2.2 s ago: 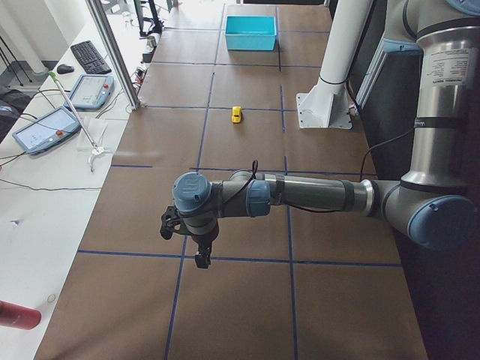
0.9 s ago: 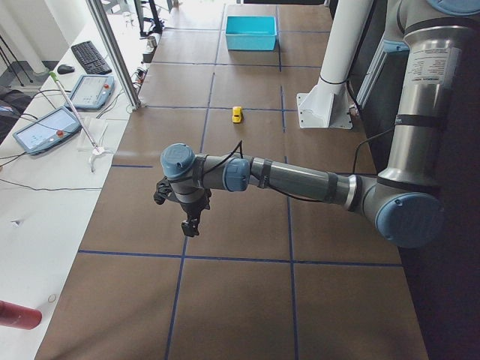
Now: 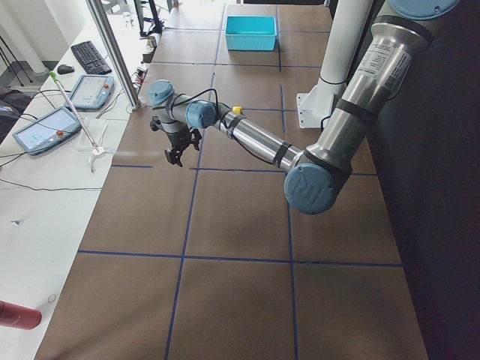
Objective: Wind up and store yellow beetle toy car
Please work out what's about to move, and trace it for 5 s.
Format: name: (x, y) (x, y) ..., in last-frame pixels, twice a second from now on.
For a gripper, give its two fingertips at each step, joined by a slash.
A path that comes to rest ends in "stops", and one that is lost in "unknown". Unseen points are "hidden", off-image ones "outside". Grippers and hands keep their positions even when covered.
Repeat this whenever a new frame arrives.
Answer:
robot's left gripper: (182, 165)/(197, 150) (204, 126)/(221, 116) (219, 102)/(236, 95) (223, 93)/(240, 91) (226, 94)/(243, 95) (229, 100)/(245, 102) (228, 106)/(245, 107) (229, 109)/(245, 111) (230, 110)/(244, 112) (232, 111)/(241, 112) (232, 106)/(241, 106)

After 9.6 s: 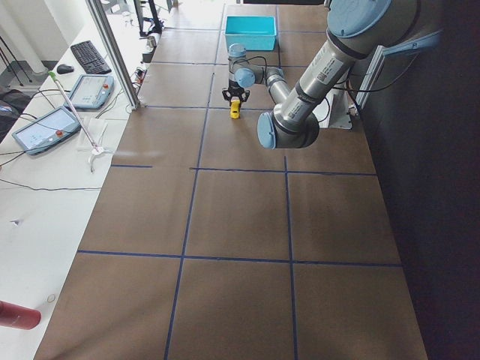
yellow beetle toy car: (235, 109) (235, 111) (236, 113) (236, 115) (236, 118) (236, 120) (237, 121) (238, 123) (239, 125) stops
robot's left gripper: (231, 105)/(240, 106) (231, 108)/(240, 109) (231, 110)/(240, 111) (232, 113)/(241, 114) (231, 115)/(240, 116) (232, 116)/(241, 117) (233, 118)/(242, 119) (234, 120)/(243, 121) (234, 122)/(244, 122) stops

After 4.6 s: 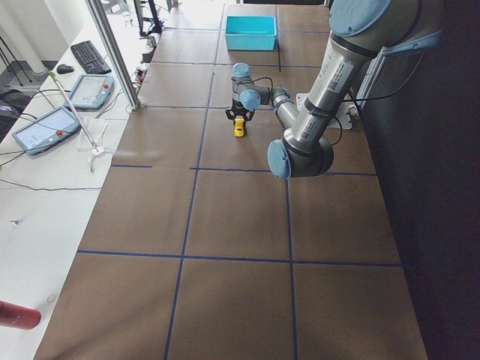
yellow beetle toy car: (239, 128) (240, 128) (240, 129) (240, 130) (240, 130) (240, 130) hidden hidden (241, 55) stops
robot's left gripper: (235, 124)/(244, 125) (235, 125)/(244, 126) (235, 125)/(244, 126) (236, 126)/(245, 127) (236, 126)/(245, 127) (236, 126)/(245, 127) (232, 125)/(249, 126) (232, 124)/(249, 126) (232, 124)/(249, 126) (229, 124)/(246, 125) (221, 130)/(239, 129)

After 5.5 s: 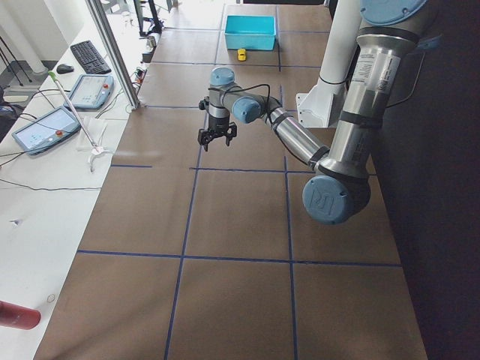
robot's left gripper: (206, 152)/(226, 146) (202, 192)/(220, 179) (221, 245)/(229, 221) (233, 277)/(233, 249) (235, 285)/(235, 256) (231, 282)/(229, 254) (226, 270)/(224, 242) (224, 267)/(222, 238) stops
robot's right gripper: (236, 4)/outside (236, 6)/(230, 2) (239, 22)/(230, 17) (247, 36)/(235, 32) (249, 42)/(235, 38) (248, 49)/(235, 46) (249, 51)/(236, 50) (248, 53)/(234, 54) stops

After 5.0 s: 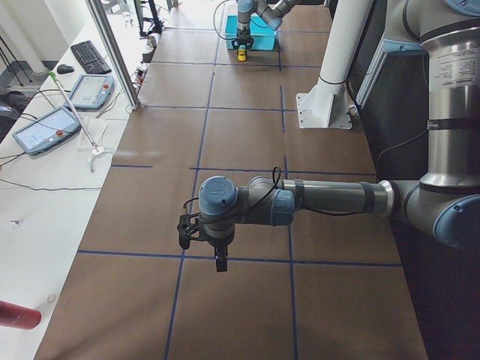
yellow beetle toy car: (241, 55) (246, 42) (250, 30) (253, 22) (252, 27) (252, 30) (251, 32) hidden hidden hidden hidden
robot's right gripper: (246, 56)/(236, 57) (244, 53)/(238, 53) (249, 32)/(242, 32) (256, 22)/(249, 22) (253, 30)/(247, 30) (252, 36)/(246, 36) (253, 39)/(246, 39) (254, 38)/(245, 38) (256, 32)/(243, 32) (256, 13)/(245, 11) (260, 3)/outside

